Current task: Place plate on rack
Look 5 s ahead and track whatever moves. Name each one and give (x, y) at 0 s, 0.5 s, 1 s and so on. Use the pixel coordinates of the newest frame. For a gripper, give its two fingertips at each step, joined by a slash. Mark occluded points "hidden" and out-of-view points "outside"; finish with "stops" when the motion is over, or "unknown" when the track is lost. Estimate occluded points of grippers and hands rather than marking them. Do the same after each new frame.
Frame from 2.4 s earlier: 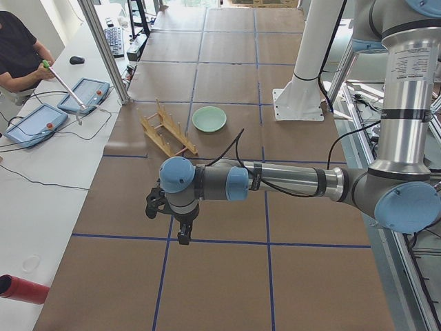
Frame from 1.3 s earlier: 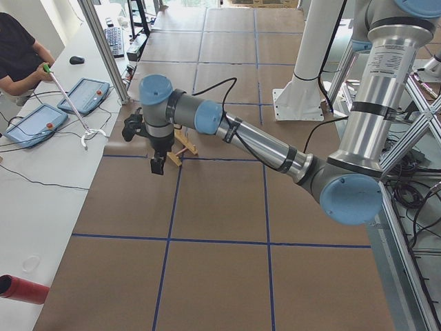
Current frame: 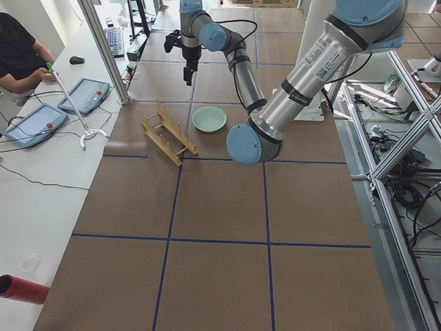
light green plate: (209, 119) (209, 119) (209, 119) (209, 119) (209, 119) (209, 113) (210, 106) (211, 99) (205, 93) (198, 87) (190, 81)
robot's left gripper: (189, 86)/(195, 73) (210, 86)/(212, 75) (213, 100)/(214, 90) (213, 112)/(215, 103) (213, 114)/(215, 105) (214, 112)/(214, 109) (214, 108)/(214, 108) (213, 89)/(213, 89) (199, 66)/(199, 65) (188, 61)/(189, 60) (193, 62)/(193, 62)

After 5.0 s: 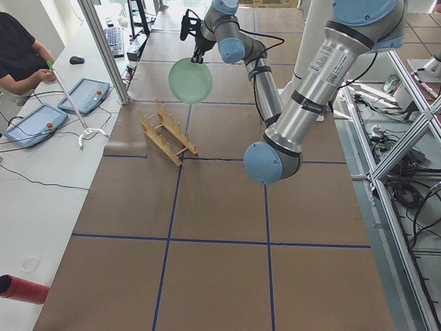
light green plate: (190, 81) (184, 80) (178, 79) (171, 79) (154, 85) (146, 89) (141, 93) (144, 98) (146, 103) (148, 107) (149, 107)
robot's left gripper: (193, 62)/(193, 62) (194, 61)/(194, 60) (185, 60)/(185, 59) (171, 61)/(171, 60) (153, 67)/(153, 66) (141, 71)/(141, 71) (140, 75)/(140, 75) (146, 79)/(146, 78) (146, 85)/(146, 84) (146, 91)/(146, 90) (147, 92)/(147, 91)

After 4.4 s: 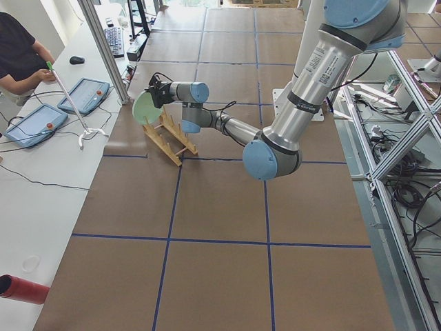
robot's left gripper: (146, 91)/(146, 90) (147, 92)/(147, 91) (150, 99)/(146, 85) (151, 100)/(148, 81) (156, 99)/(157, 79) (159, 109)/(165, 92) (148, 135)/(161, 123) (150, 161)/(163, 147) (157, 198)/(168, 178) (175, 247)/(181, 222) (182, 251)/(187, 225)

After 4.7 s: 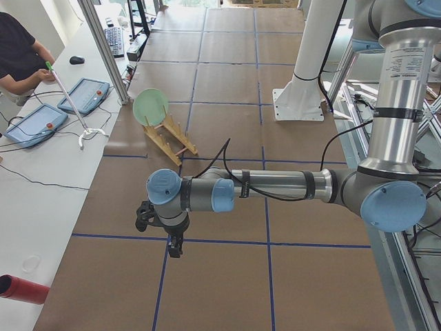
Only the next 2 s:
robot's left gripper: (180, 253)/(185, 227) (186, 246)/(191, 220) (190, 243)/(195, 217) stops

